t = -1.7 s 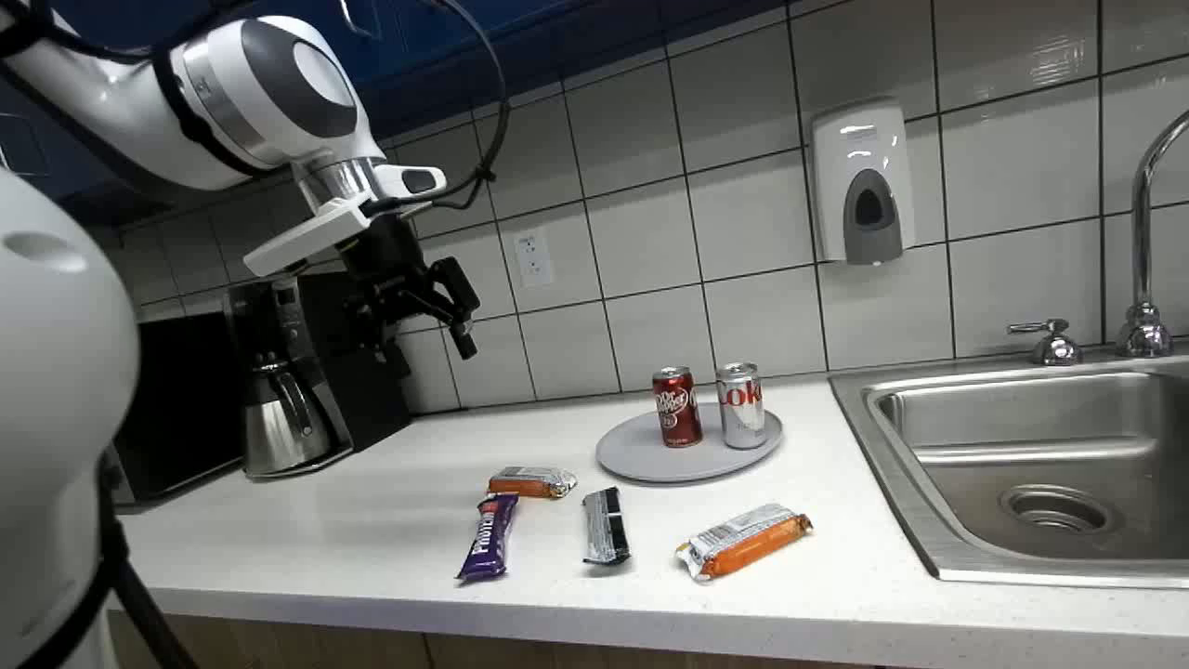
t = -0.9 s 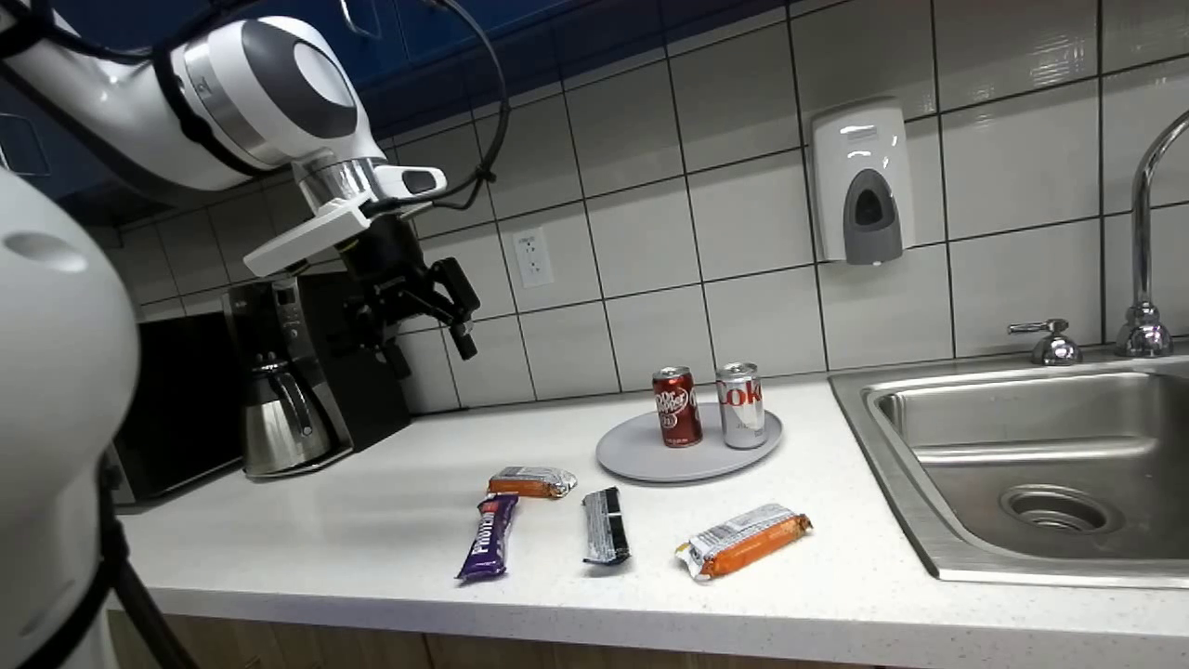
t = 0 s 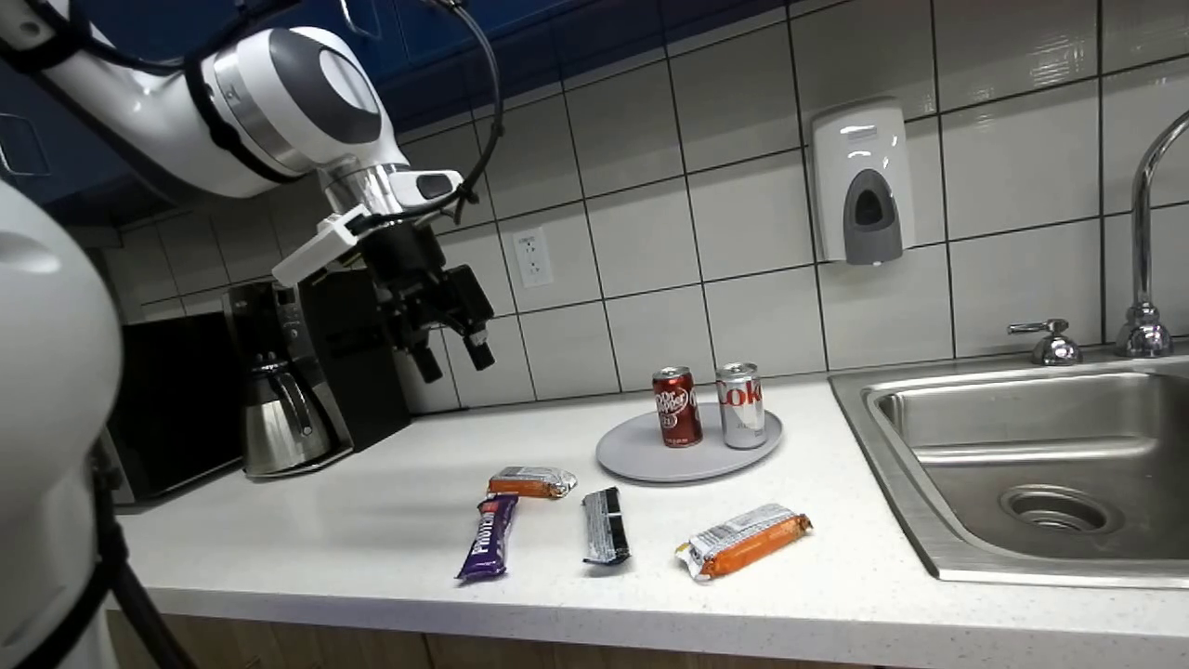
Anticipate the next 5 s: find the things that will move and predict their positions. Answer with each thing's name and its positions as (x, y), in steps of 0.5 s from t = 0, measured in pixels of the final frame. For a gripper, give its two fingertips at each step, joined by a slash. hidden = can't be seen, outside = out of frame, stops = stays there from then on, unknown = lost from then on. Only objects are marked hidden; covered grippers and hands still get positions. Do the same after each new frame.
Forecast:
gripper: (487, 365)/(436, 379) (512, 375)/(476, 379) (537, 371)/(517, 366) (577, 361)/(565, 353) (628, 359)/(619, 349) (680, 355)/(672, 341) (709, 351)/(704, 334) (724, 363)/(720, 345) (724, 363)/(720, 345) (726, 372)/(722, 353) (728, 385)/(726, 364)

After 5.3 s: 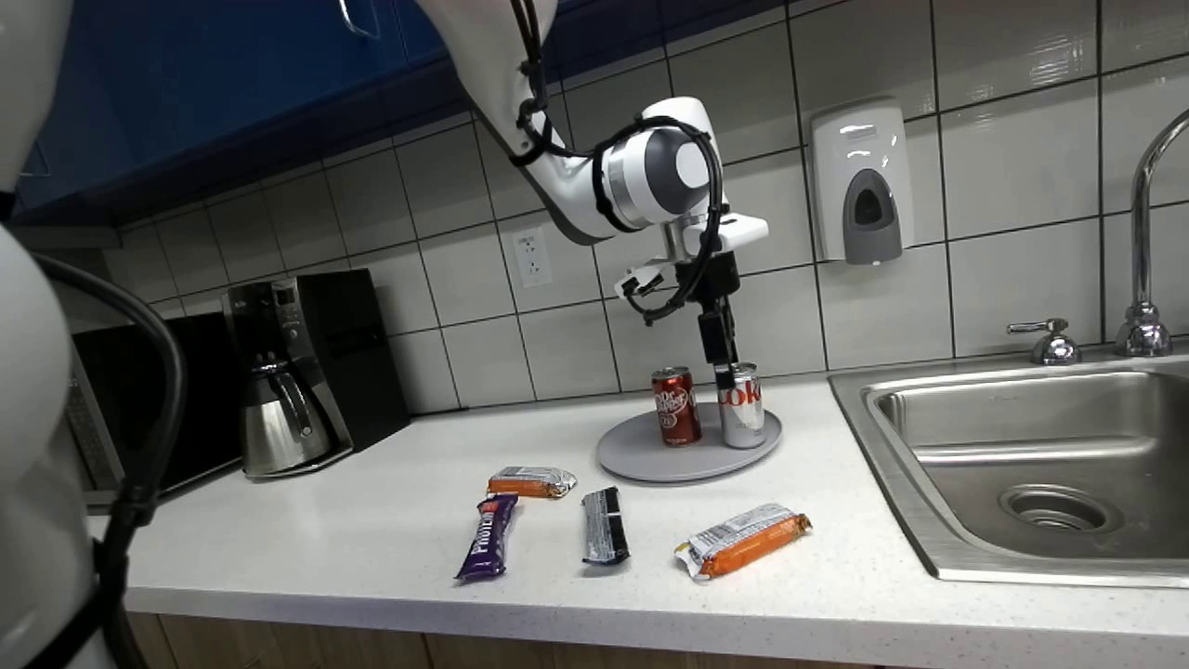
silver Diet Coke can: (741, 405) (741, 405) (741, 405) (742, 403) (748, 399) (757, 382) (777, 374) (800, 390) (803, 408) (804, 420) (804, 427)
gripper: (731, 388)/(730, 366) (741, 397)/(740, 374) (743, 397)/(742, 375) (745, 400)/(744, 385) (752, 398)/(750, 383) (762, 379)/(760, 364) (784, 368)/(781, 354) (809, 385)/(805, 371) (813, 403)/(808, 389) (811, 412)/(807, 398) (811, 421)/(807, 406)

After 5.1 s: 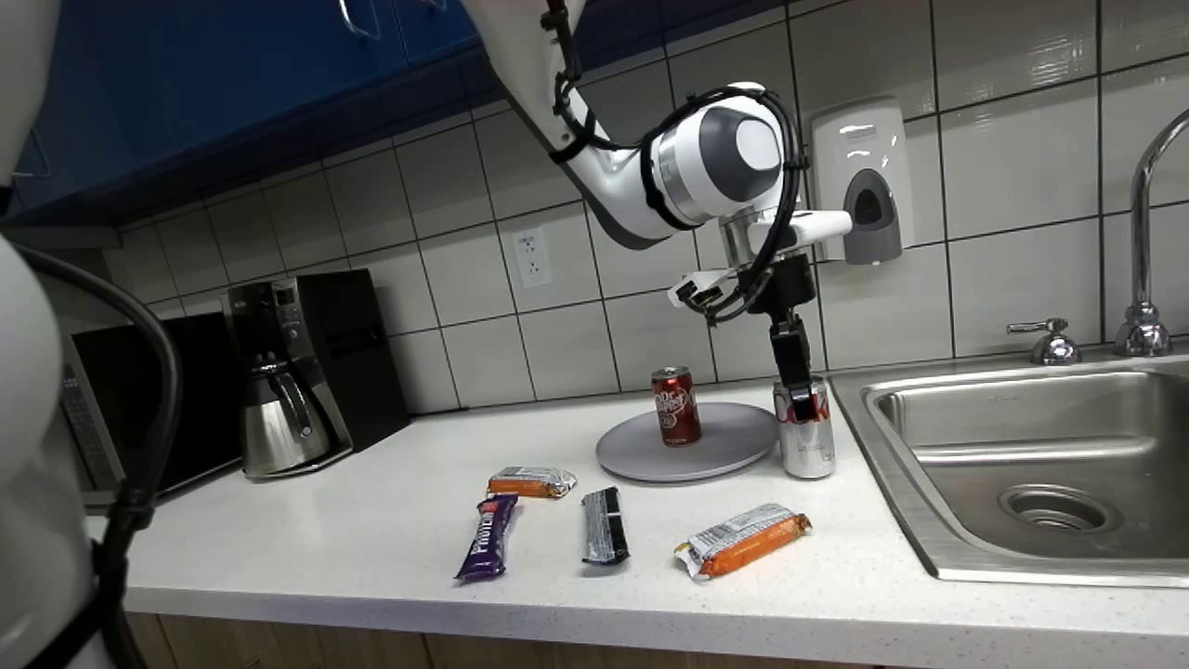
gripper: (811, 421)/(807, 406) (810, 409)/(804, 388) (802, 378)/(796, 358) (768, 371)/(762, 352) (729, 377)/(723, 358) (696, 389)/(694, 368) (686, 395)/(685, 374) (677, 396)/(675, 375) (677, 402)/(676, 386) (677, 402)/(675, 388) (662, 397)/(660, 383)

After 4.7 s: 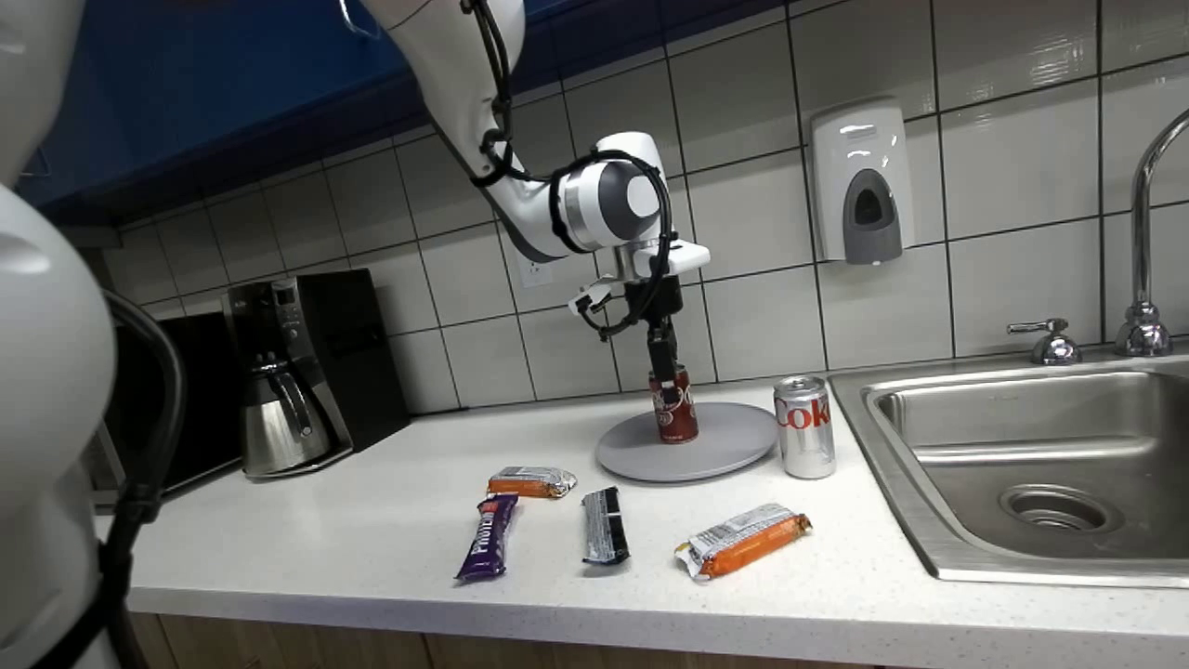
red Dr Pepper can: (672, 403) (651, 392) (630, 381) (608, 377) (589, 376) (578, 388) (576, 402) stops
gripper: (674, 402)/(672, 388) (654, 392)/(651, 379) (632, 381)/(630, 368) (613, 371)/(609, 359) (589, 373)/(586, 362) (579, 385)/(574, 373) stops

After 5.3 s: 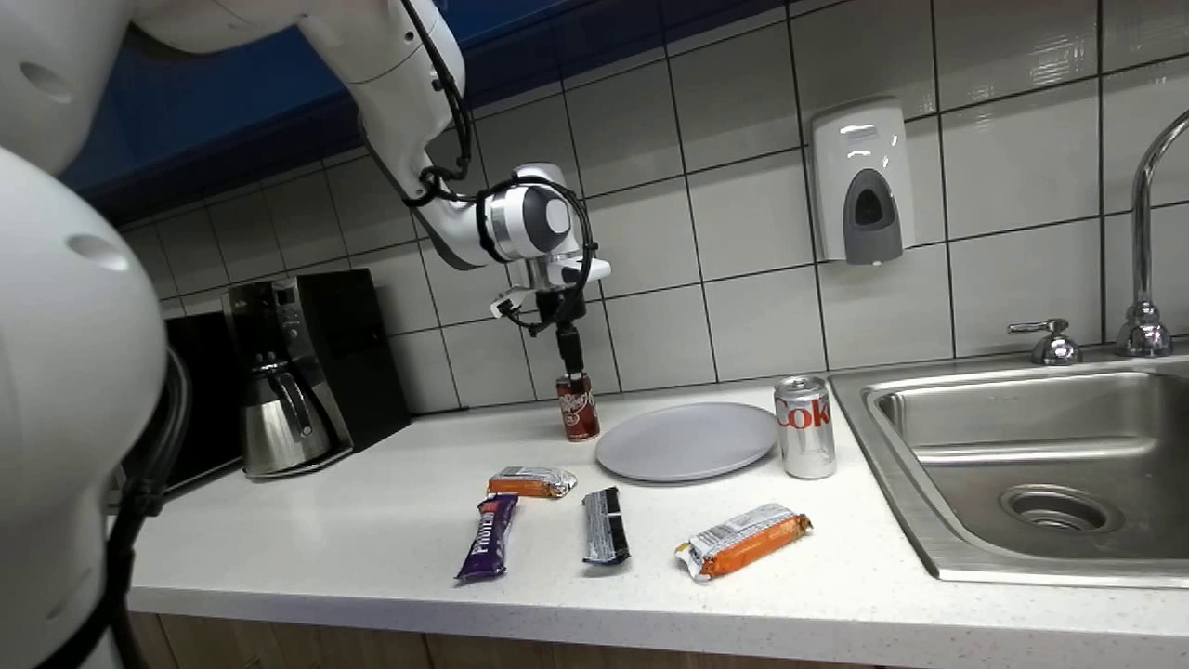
gripper: (580, 392)/(573, 377) (580, 381)/(572, 365) (566, 366)/(557, 350) (552, 358)/(544, 344) (534, 363)/(532, 349) (505, 384)/(512, 370) (504, 384)/(511, 369) (504, 391)/(512, 376) (508, 407)/(518, 391) (502, 431)/(516, 414) (501, 449)/(519, 429)

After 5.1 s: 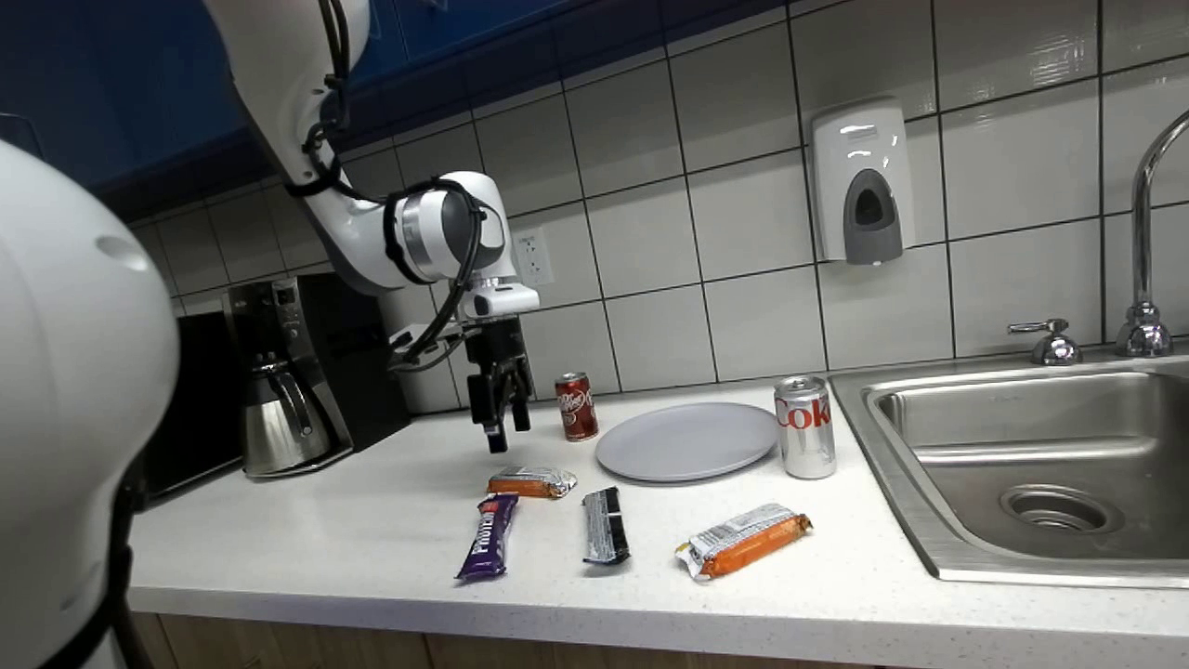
orange and silver snack bar: (531, 483) (531, 483) (531, 483) (531, 483) (529, 481) (529, 471) (541, 437) (574, 407) (609, 394) (634, 394) (646, 396)
gripper: (502, 450)/(521, 430) (508, 461)/(527, 439) (510, 479)/(530, 457) (511, 486)/(532, 463) (519, 486)/(529, 474) (520, 481)/(529, 470) (529, 441)/(537, 430) (565, 411)/(572, 400) (599, 399)/(605, 388) (630, 404)/(635, 394) (645, 397)/(646, 388)

